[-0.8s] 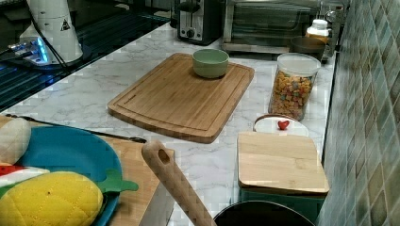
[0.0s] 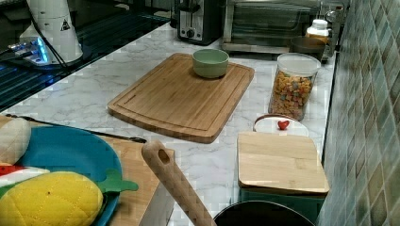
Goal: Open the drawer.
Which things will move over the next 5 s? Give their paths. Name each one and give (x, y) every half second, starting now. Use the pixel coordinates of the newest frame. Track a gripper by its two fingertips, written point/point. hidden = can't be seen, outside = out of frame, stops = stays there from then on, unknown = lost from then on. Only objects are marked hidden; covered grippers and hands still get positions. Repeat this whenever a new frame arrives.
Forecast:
black robot gripper: outside outside (146, 55)/(170, 46) (137, 64)/(161, 54) (123, 79)/(146, 68) (106, 103)/(130, 88) (89, 126)/(114, 108) (82, 134)/(111, 118) (75, 142)/(107, 127) (74, 147)/(108, 133) (77, 150)/(111, 137)

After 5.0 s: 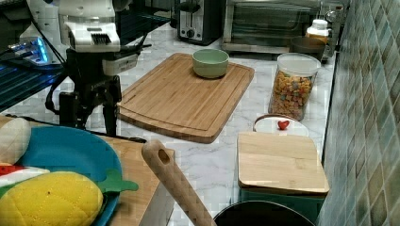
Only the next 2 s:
wooden drawer with black handle: (47, 184) (58, 171) (72, 153) (91, 129) (102, 115)
black robot gripper: (77, 150)/(111, 137) (88, 133)/(121, 122) (103, 116)/(134, 107) (124, 97)/(152, 90) (137, 86)/(162, 79)

